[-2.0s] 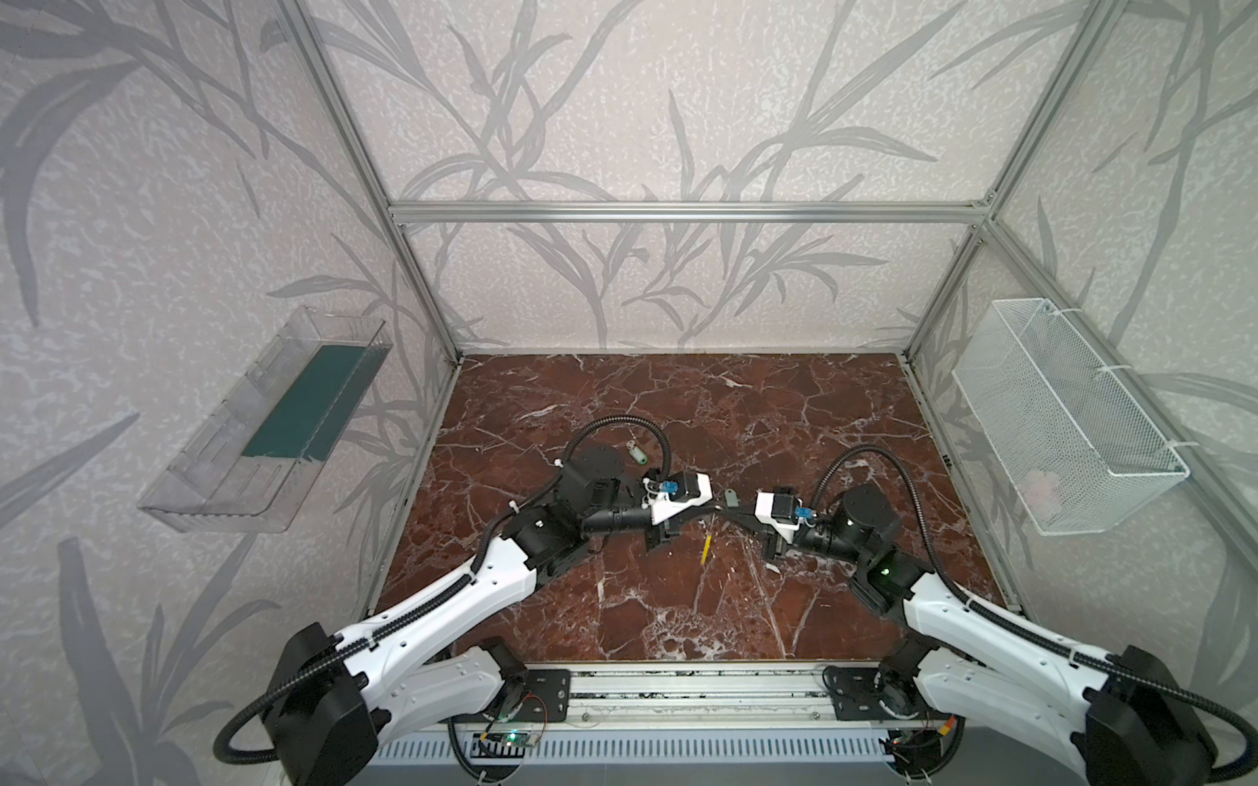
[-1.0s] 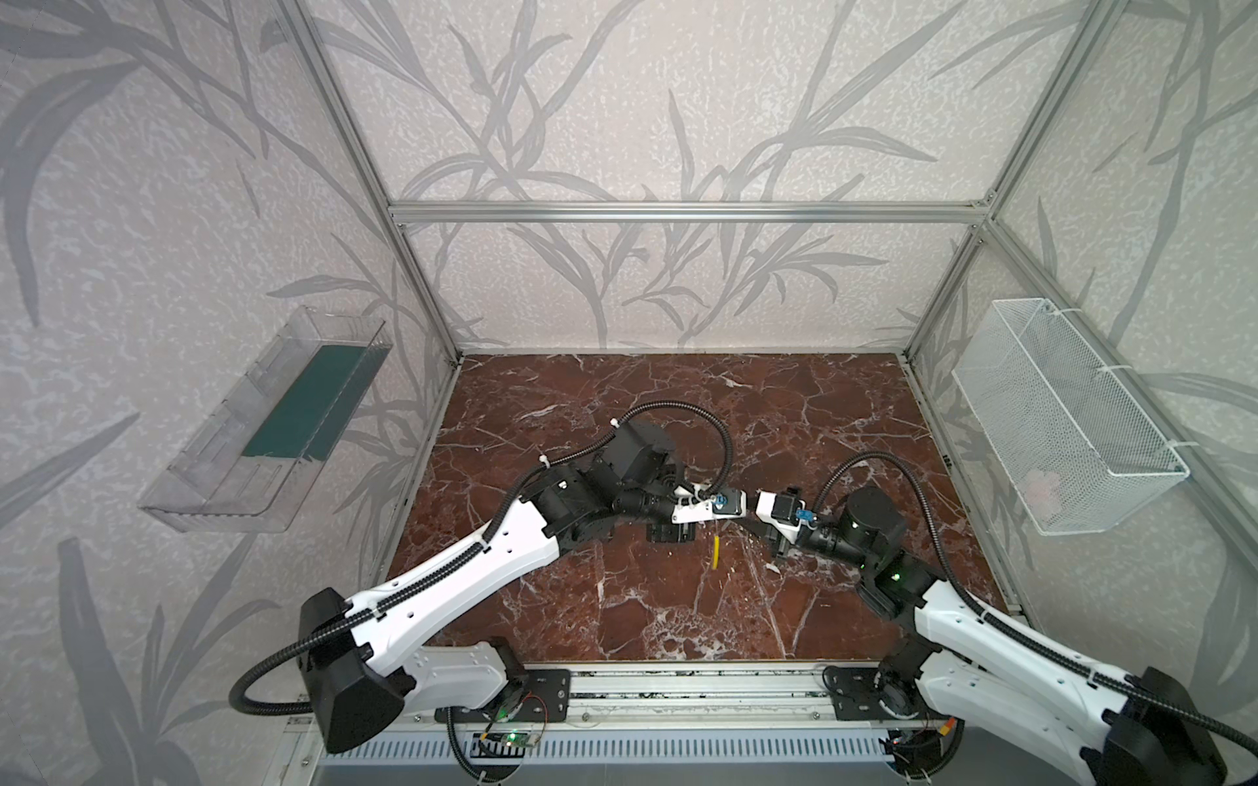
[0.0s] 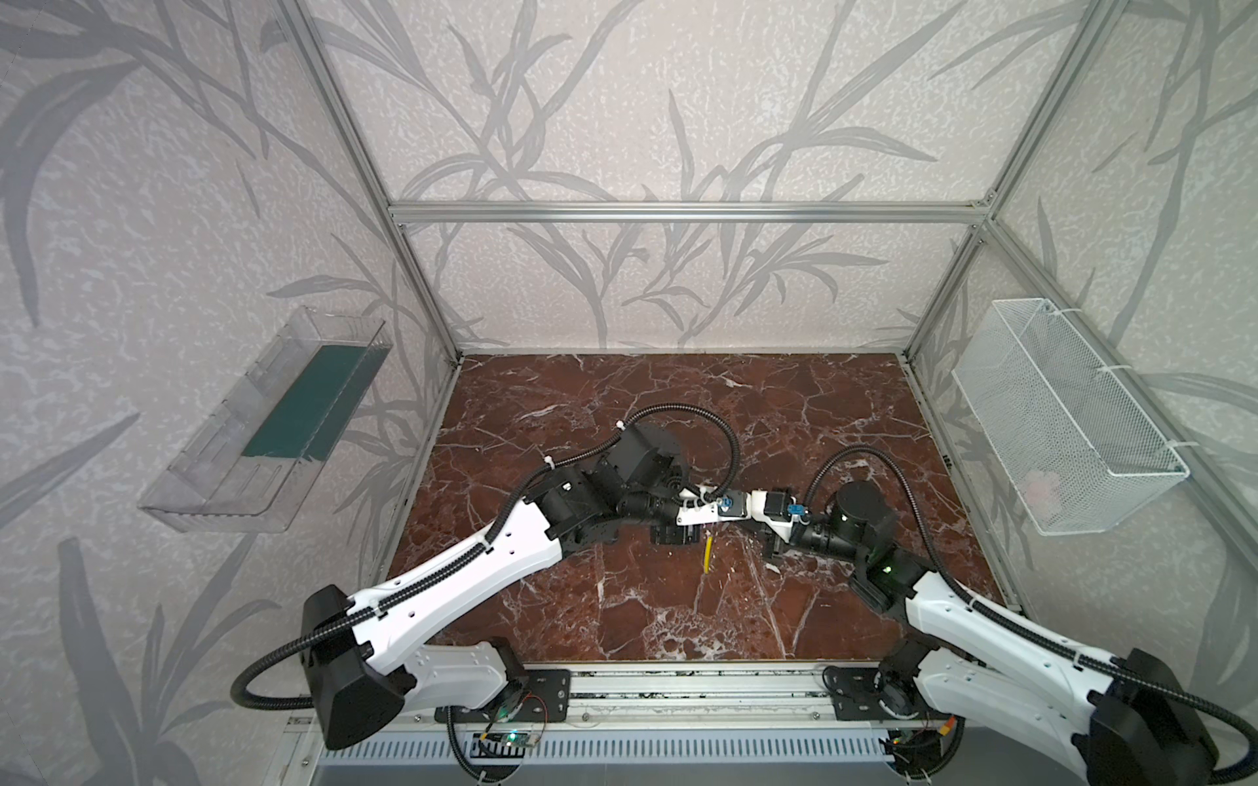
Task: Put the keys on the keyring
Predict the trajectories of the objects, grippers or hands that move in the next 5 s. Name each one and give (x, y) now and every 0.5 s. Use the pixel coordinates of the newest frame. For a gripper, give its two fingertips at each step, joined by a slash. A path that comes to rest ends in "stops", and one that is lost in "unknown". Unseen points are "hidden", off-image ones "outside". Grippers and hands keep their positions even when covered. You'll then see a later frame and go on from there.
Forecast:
keyring with yellow sleeve: (710, 538) (708, 536) (708, 536) (708, 537) (706, 533) (702, 530) (693, 521) (682, 509) (670, 497) stops
left gripper: (717, 511)/(717, 517) (712, 507)/(712, 513) (714, 507)/(714, 513) (714, 507)/(714, 513) (712, 505)/(712, 511) (709, 501)/(709, 507) (697, 493)/(697, 499) (679, 483)/(680, 489) (660, 474)/(662, 479) stops
right gripper: (721, 511)/(721, 517) (719, 509)/(719, 515) (719, 509)/(719, 515) (719, 509)/(719, 515) (719, 508)/(719, 515) (719, 506)/(718, 515) (723, 501)/(722, 512) (728, 494)/(728, 506) (733, 487)/(735, 501) (731, 501)/(733, 515) (729, 501)/(731, 515)

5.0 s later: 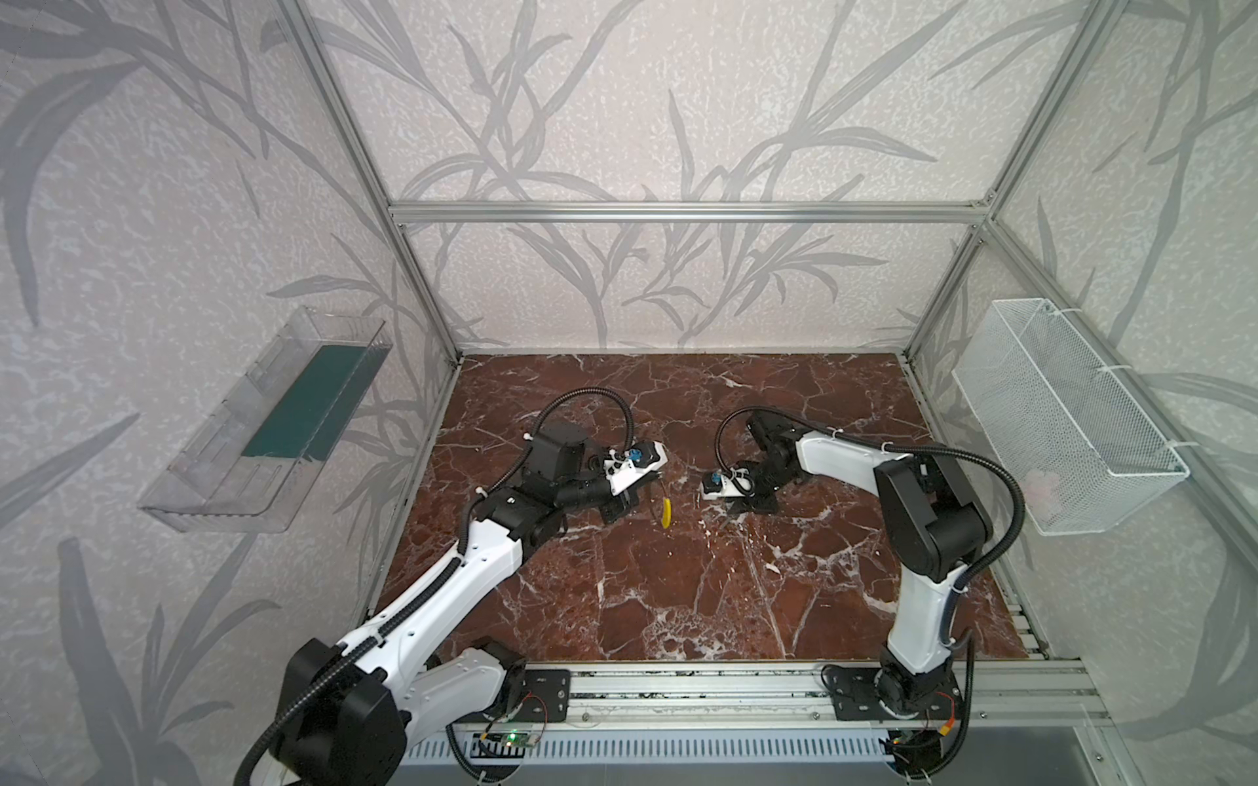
keyring with yellow sleeve: (664, 499) (661, 501) (664, 499) (664, 499) (664, 494) (665, 496) (666, 500) (673, 510) (688, 521) (702, 517) (710, 523)
left gripper: (658, 474)/(660, 479) (658, 474)/(660, 479) (658, 471)/(660, 477) (658, 470)/(660, 476) (658, 468)/(660, 474) (659, 470)/(661, 476) (660, 472)/(662, 478) (669, 484)/(671, 490) (686, 496)/(688, 502) (702, 503)/(704, 509) (710, 505)/(712, 511)

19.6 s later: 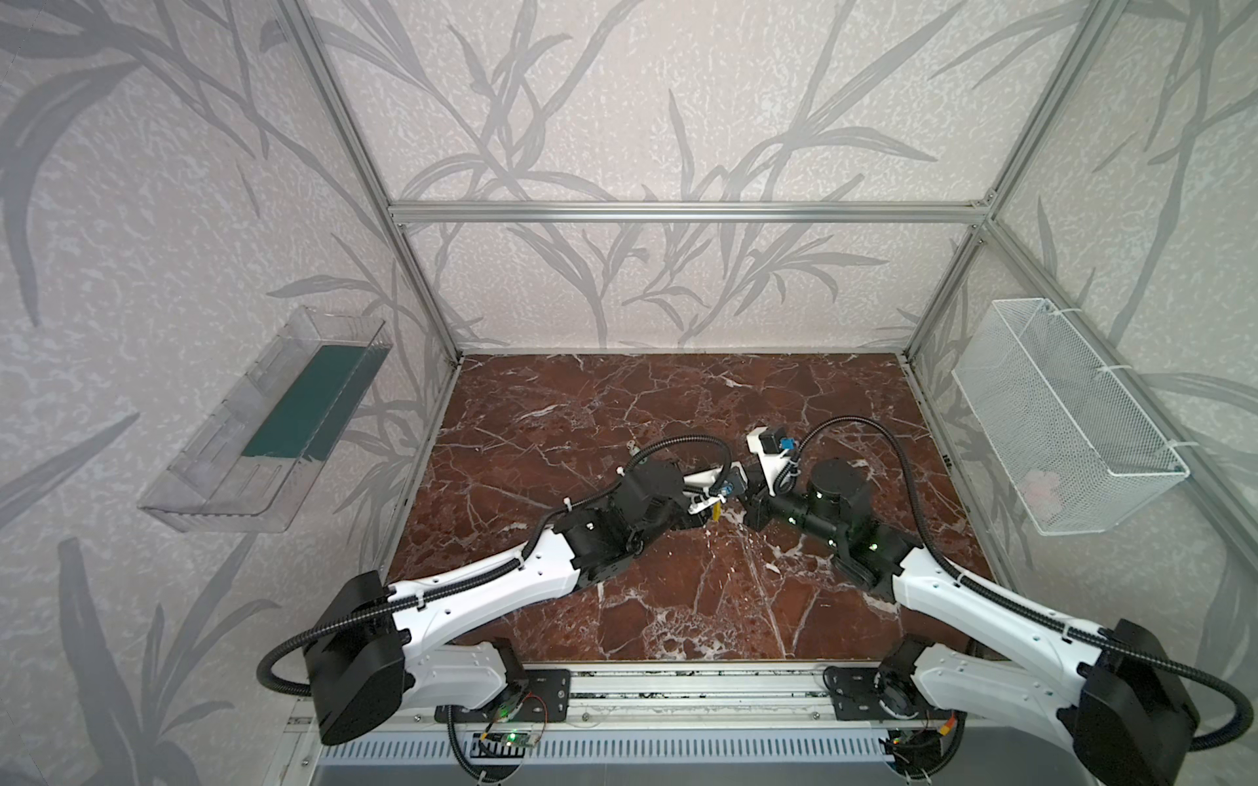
keyring with yellow sleeve: (717, 505) (715, 507) (713, 510) (696, 501) (679, 495) (662, 489) (652, 491) stops
key with pale green tag: hidden hidden (723, 505) (727, 525) (714, 522) (702, 519) stops
left gripper: (719, 489)/(721, 495) (715, 490)/(717, 496) (710, 491)/(712, 497) (692, 483)/(694, 489) (673, 477)/(676, 482) (655, 472)/(658, 476) stops
right gripper: (727, 485)/(725, 491) (728, 489)/(726, 494) (729, 492)/(727, 498) (735, 517)/(733, 523) (720, 516)/(720, 523) (706, 515)/(708, 523) stops

